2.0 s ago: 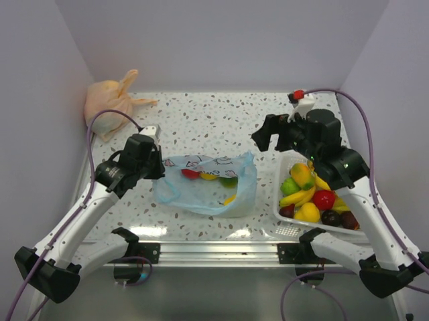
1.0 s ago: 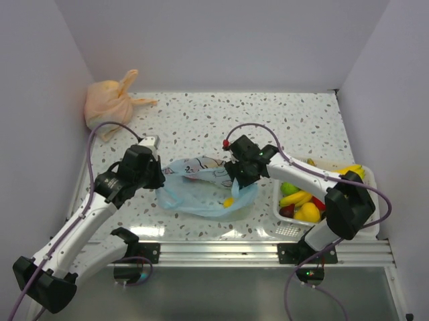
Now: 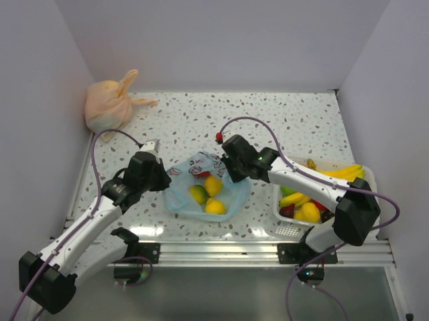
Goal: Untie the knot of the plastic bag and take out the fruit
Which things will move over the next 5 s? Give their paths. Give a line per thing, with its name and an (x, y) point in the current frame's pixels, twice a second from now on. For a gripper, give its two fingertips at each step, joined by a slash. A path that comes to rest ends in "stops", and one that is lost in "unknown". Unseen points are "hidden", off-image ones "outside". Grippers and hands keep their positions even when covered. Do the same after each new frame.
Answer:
green and yellow mango: (198, 195) (198, 195) (197, 195) (196, 195) (197, 196) (198, 196) (199, 188) (198, 160) hidden hidden (311, 194)
yellow pear: (215, 207) (223, 202) (222, 204) stops
robot's right gripper: (232, 175)/(232, 175) (225, 165)/(247, 156) (208, 154)/(230, 139) (189, 199)/(204, 184) (190, 196)/(202, 188) (187, 199)/(199, 191) (188, 188)/(200, 179) (189, 162)/(202, 151) (285, 153)/(302, 154) (309, 178)/(325, 186) (303, 172)/(327, 184)

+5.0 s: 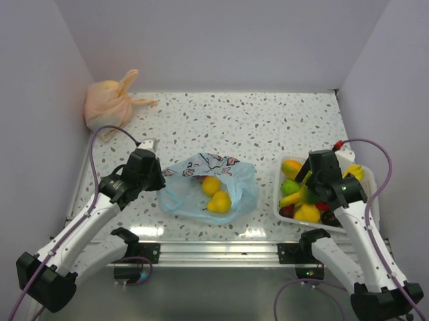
yellow pear: (220, 203) (220, 203) (220, 203) (220, 203) (219, 200) (213, 205) (207, 200) (223, 171) (295, 151) hidden (345, 208)
robot's right gripper: (304, 176)/(327, 190) (260, 150)/(286, 149) (186, 186)/(200, 171) (203, 208)/(215, 197) (213, 199)/(230, 191) (207, 210)/(220, 202) (195, 197)/(208, 189) (209, 157)/(225, 148) (300, 142)/(319, 146) (344, 181)/(356, 194) (341, 165)/(362, 185)

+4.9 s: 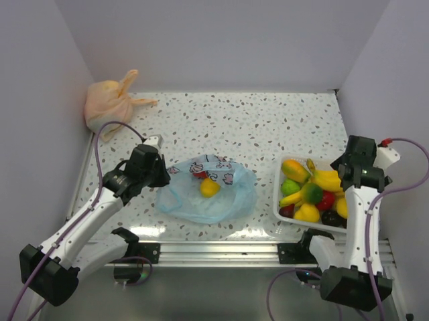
light blue plastic bag: (206, 189) (206, 189) (206, 189) (206, 193) (200, 198) (210, 188) (214, 192) (213, 195) (211, 190) stops
red apple: (201, 171) (201, 171) (201, 171) (202, 172) hidden (213, 175) (215, 178) hidden hidden hidden hidden
robot's right gripper: (343, 170)/(362, 191) (281, 141)/(306, 142) (201, 172)/(217, 153) (222, 177)/(224, 175) (191, 178)/(191, 178) (219, 168)/(229, 158) (194, 158)/(212, 137) (197, 201)/(207, 183) (205, 203)/(216, 185) (203, 205)/(213, 190) (197, 195)/(205, 181)

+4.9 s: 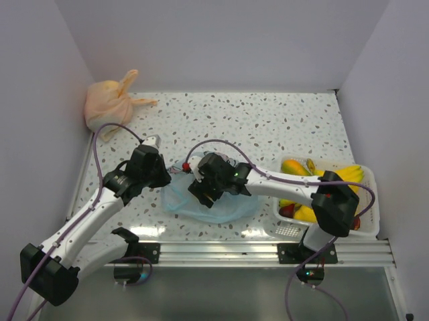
light blue plastic bag: (211, 188) (211, 188) (211, 188) (211, 188) (211, 188) (211, 188) (209, 190) (204, 189) (203, 189) (207, 190) (211, 191)
yellow lemon: (208, 191) (228, 150) hidden (302, 191) (299, 200) (296, 209) stops
red apple: hidden (210, 177) (210, 177) (210, 177) (210, 177) (210, 177) (208, 177) (205, 176) (202, 189) (199, 197) (199, 196)
robot's right gripper: (202, 202)/(210, 188) (199, 172)/(210, 157) (290, 152)/(310, 154) (293, 177)/(311, 180) (282, 195)/(307, 199) (246, 167)/(268, 158) (208, 174)/(226, 159) (225, 166)/(225, 166) (193, 173)/(193, 173) (217, 176)/(226, 168) (188, 167)/(206, 147)

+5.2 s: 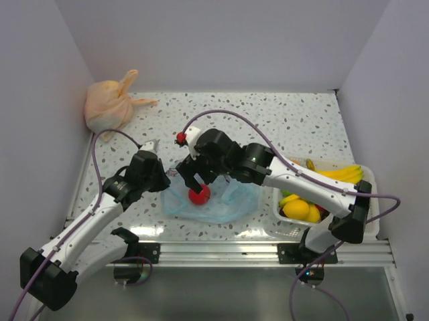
light blue plastic bag: (211, 191) (208, 188) (207, 186) (206, 187) (202, 185) (196, 185) (190, 186) (187, 188) stops
red apple: (199, 195) (198, 195) (197, 190) (194, 170) (293, 158) (298, 184) (291, 186) stops
robot's left gripper: (169, 181)/(169, 181) (169, 182)/(169, 182) (168, 182)/(168, 182) (166, 179)/(166, 179) (161, 178)/(161, 178) (156, 178)/(156, 178) (149, 177)/(150, 177) (123, 182)/(146, 174) (94, 178)/(116, 168) (81, 182)/(102, 171) (82, 184)/(101, 172)
robot's right gripper: (187, 183)/(202, 165) (188, 199)/(202, 184) (192, 197)/(200, 188) (192, 174)/(205, 160) (285, 155)/(305, 155) (289, 180)/(307, 184) (286, 173)/(312, 177) (323, 170)/(352, 174) (333, 191)/(363, 193) (340, 202)/(371, 204) (343, 207)/(374, 210)

